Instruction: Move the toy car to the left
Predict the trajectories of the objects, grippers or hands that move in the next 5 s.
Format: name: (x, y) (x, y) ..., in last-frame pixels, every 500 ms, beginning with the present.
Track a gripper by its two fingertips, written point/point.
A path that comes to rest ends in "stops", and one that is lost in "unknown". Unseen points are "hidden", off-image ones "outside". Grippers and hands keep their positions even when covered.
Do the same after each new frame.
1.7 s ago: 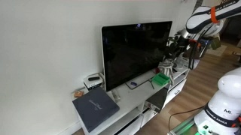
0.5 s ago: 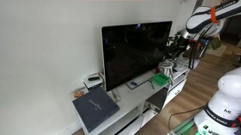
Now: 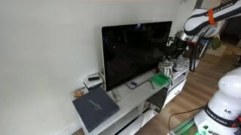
gripper: (175, 59)/(169, 60) (165, 66)/(160, 70) (161, 76)/(156, 80) (160, 76)/(156, 80) (158, 78)/(154, 83) (153, 81)/(148, 85) (146, 80)/(143, 85) (144, 81)/(141, 85) (142, 79)/(138, 83) (139, 80)/(135, 84) (138, 81)/(133, 84)

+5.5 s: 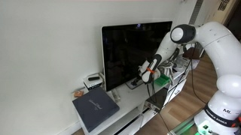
blue toy car: (134, 84) (134, 84) (134, 84) (134, 84) (134, 86) (132, 88) (128, 91) (126, 91) (127, 92) (127, 93) (128, 93)
gripper: (137, 82)/(133, 85) (135, 83)/(133, 85) (135, 84)/(133, 85) (135, 84)/(133, 85) (136, 85)/(134, 87) (133, 88)/(132, 90) (129, 91)/(128, 93) (127, 90)/(127, 93) (127, 91)/(127, 93) (128, 90)/(128, 95) (130, 89)/(129, 95)

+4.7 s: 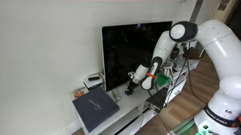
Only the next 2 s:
gripper: (128, 89)/(128, 95) (131, 88)/(129, 94) (135, 88)/(132, 93) (142, 86)/(136, 91) (149, 80)/(143, 83)

